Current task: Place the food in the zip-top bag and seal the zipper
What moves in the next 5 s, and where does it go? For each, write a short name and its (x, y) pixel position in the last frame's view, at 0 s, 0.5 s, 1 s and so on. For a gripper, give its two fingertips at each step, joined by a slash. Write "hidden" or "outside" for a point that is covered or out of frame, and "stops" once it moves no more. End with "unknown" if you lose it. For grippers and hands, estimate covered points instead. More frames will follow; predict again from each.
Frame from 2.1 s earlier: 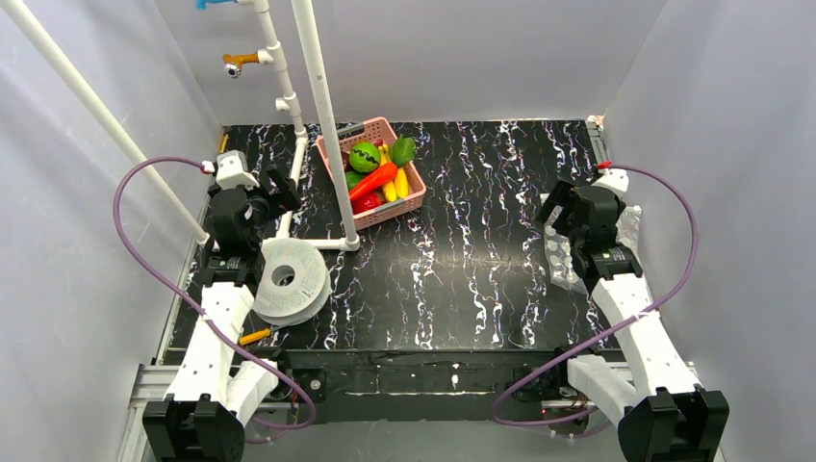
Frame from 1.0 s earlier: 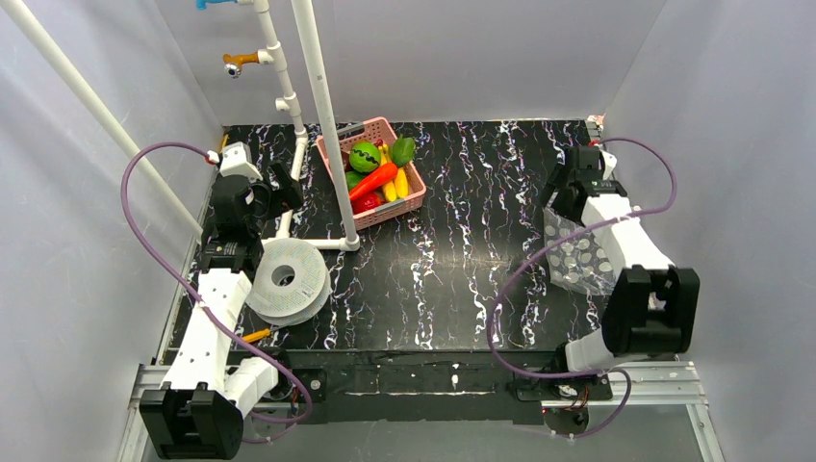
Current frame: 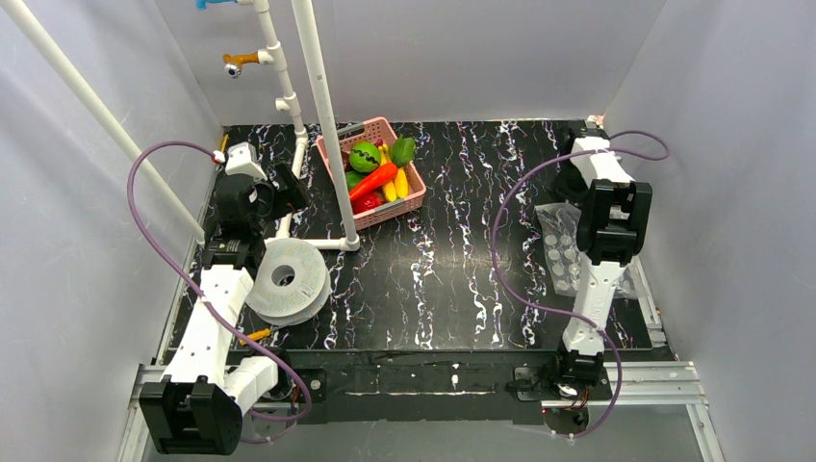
clear dotted zip-top bag: (587, 250) (585, 251) (582, 252) (576, 254) (571, 250) (574, 254) (571, 254) (526, 260) (503, 260) (490, 258) (487, 258)
robot's left gripper: (265, 196)/(303, 184) (272, 200)/(310, 188) (277, 234)/(314, 224) (311, 258)/(342, 252) (332, 275)/(356, 272) (343, 279)/(369, 279) (393, 227)/(427, 253) (396, 212)/(428, 242) (402, 221)/(435, 248) (409, 234)/(440, 247) (421, 236)/(447, 244)
robot's right gripper: (562, 206)/(588, 223) (544, 196)/(571, 213) (541, 200)/(574, 212) (551, 216)/(575, 224) (513, 238)/(513, 238) (465, 227)/(488, 232) (540, 211)/(571, 227) (528, 236)/(530, 238) (463, 258)/(463, 258) (453, 268)/(453, 268) (441, 276)/(441, 276)

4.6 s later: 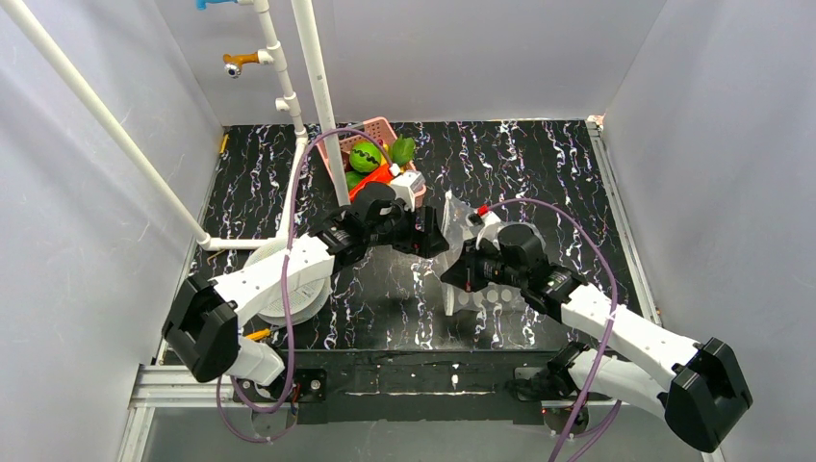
clear dotted zip-top bag: (490, 258) (486, 259) (484, 259) (484, 261) (483, 262) (482, 263) (482, 266) (482, 271) (482, 276) (484, 273) (485, 269)
robot's left gripper: (422, 237)/(448, 245) (417, 231)/(437, 237) (417, 231)/(435, 238) (410, 229)/(433, 237) (407, 228)/(437, 238) (409, 229)/(434, 238) (414, 236)/(435, 243) (423, 244)/(439, 248) (425, 246)/(441, 250) (420, 238)/(446, 249) (418, 241)/(443, 252)

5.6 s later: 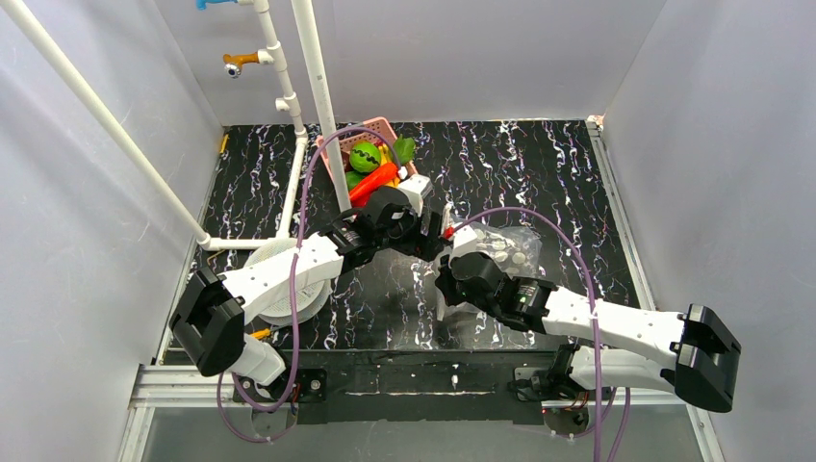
clear dotted zip-top bag: (487, 265) (485, 265) (482, 264) (482, 265) (484, 272) (483, 276) (481, 279) (480, 283) (482, 288) (482, 294) (482, 300)
robot's left gripper: (413, 234)/(443, 246) (417, 234)/(438, 242) (430, 245)/(443, 250) (444, 247)/(445, 248) (453, 252)/(455, 253) (454, 253)/(455, 254) (452, 255)/(454, 256) (452, 257)/(453, 258) (452, 264)/(455, 265) (437, 247)/(456, 261) (408, 240)/(433, 249)
robot's right gripper: (437, 280)/(437, 280) (435, 280)/(435, 280) (436, 278)/(436, 278) (430, 287)/(454, 278) (464, 231)/(472, 233) (455, 237)/(462, 239) (451, 237)/(460, 242) (450, 238)/(459, 243) (452, 244)/(452, 244) (459, 239)/(459, 239) (452, 284)/(464, 284)

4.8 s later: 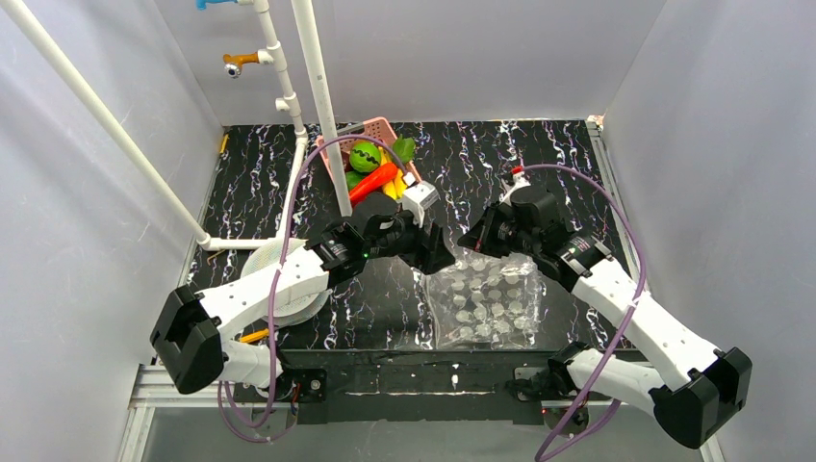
clear dotted zip-top bag: (482, 299) (482, 301) (482, 301) (481, 301) (481, 301) (482, 300) (482, 281) (476, 288) (473, 289) (469, 291) (464, 285)
robot's left gripper: (436, 245)/(455, 260) (406, 243)/(432, 250) (406, 281)/(421, 279) (412, 287)/(423, 285) (414, 287)/(422, 286) (427, 282)/(429, 282) (435, 259)/(437, 259) (431, 264)/(433, 264) (422, 264)/(423, 264) (414, 265)/(415, 265) (402, 274)/(417, 275)
robot's right gripper: (460, 240)/(460, 240) (455, 290)/(465, 290) (461, 296)/(463, 296) (460, 294)/(462, 294) (461, 296)/(463, 296) (460, 297)/(463, 297) (443, 274)/(461, 271) (432, 252)/(455, 251) (439, 271)/(459, 268) (460, 268)/(460, 268) (463, 267)/(463, 267)

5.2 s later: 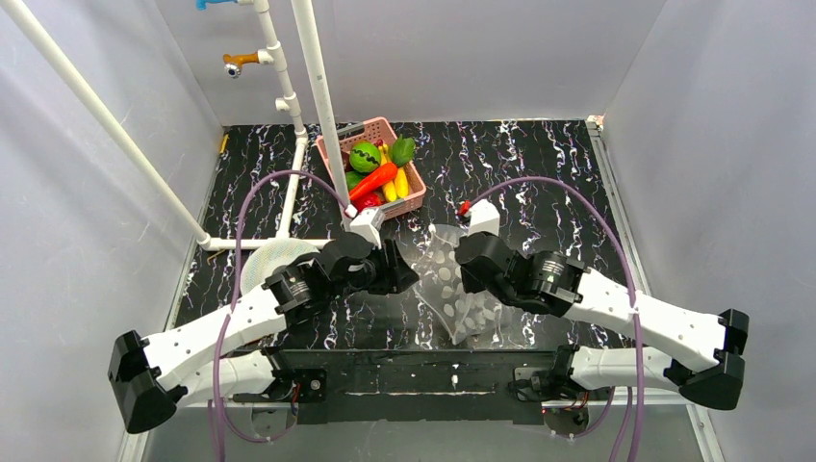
clear dotted zip-top bag: (462, 282) (473, 270) (491, 267) (519, 270) (534, 274) (531, 276) (528, 275) (520, 276) (506, 278) (470, 268) (458, 262)
toy carrot with green leaves: (381, 172) (381, 172) (381, 172) (380, 170) (377, 168) hidden hidden hidden (425, 129) (448, 157) (466, 189)
robot's left gripper: (403, 274)/(417, 275) (299, 249)/(339, 253) (361, 225)/(399, 242) (394, 184)/(417, 209) (390, 160)/(408, 181) (383, 147)/(402, 165) (378, 162)/(390, 176) (394, 150)/(405, 161) (431, 137)/(445, 145) (460, 165)/(460, 179) (479, 203)/(478, 216)
robot's right gripper: (464, 267)/(464, 267) (471, 257)/(471, 257) (489, 255)/(489, 255) (537, 259)/(537, 259) (535, 264)/(535, 264) (531, 264)/(531, 264) (527, 263)/(527, 263) (515, 264)/(515, 264) (494, 251)/(494, 251) (459, 252)/(459, 252) (458, 252)/(458, 252)

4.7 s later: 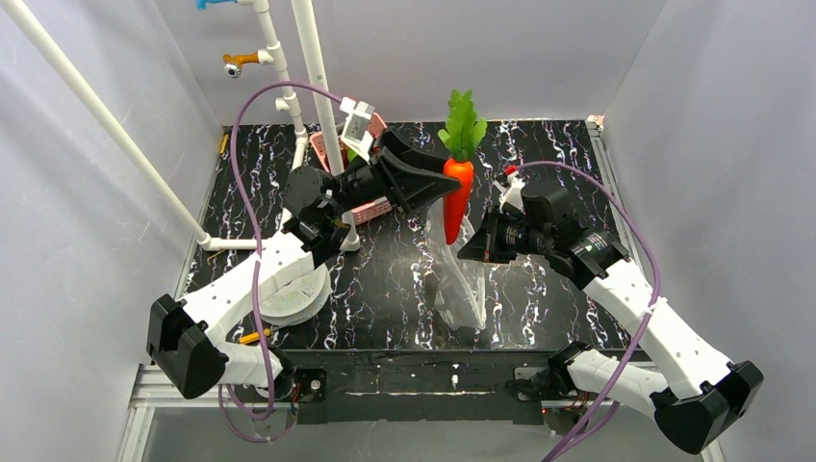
clear dotted zip-top bag: (455, 263) (460, 261) (463, 255) (467, 255) (477, 271) (474, 262) (466, 256) (459, 254) (457, 255) (455, 255) (456, 249)
toy carrot with green leaves: (459, 170) (471, 204) (480, 232) (471, 244) (456, 252) (460, 252) (461, 251) (459, 249) (457, 250) (446, 248) (455, 280)
robot's left gripper: (461, 166)/(461, 180) (479, 204)/(478, 217) (479, 228)/(484, 238) (468, 243)/(475, 254) (453, 250)/(461, 262) (452, 249)/(464, 265) (419, 247)/(434, 255) (413, 248)/(441, 253) (425, 233)/(444, 235) (432, 242)/(434, 242) (438, 237)/(441, 237)
robot's right gripper: (459, 252)/(459, 252) (459, 252)/(459, 252) (464, 243)/(464, 243) (459, 237)/(459, 237) (452, 241)/(452, 241) (450, 240)/(450, 240) (451, 237)/(451, 237) (451, 237)/(451, 237) (451, 240)/(451, 240) (468, 239)/(468, 239) (468, 236)/(468, 236)

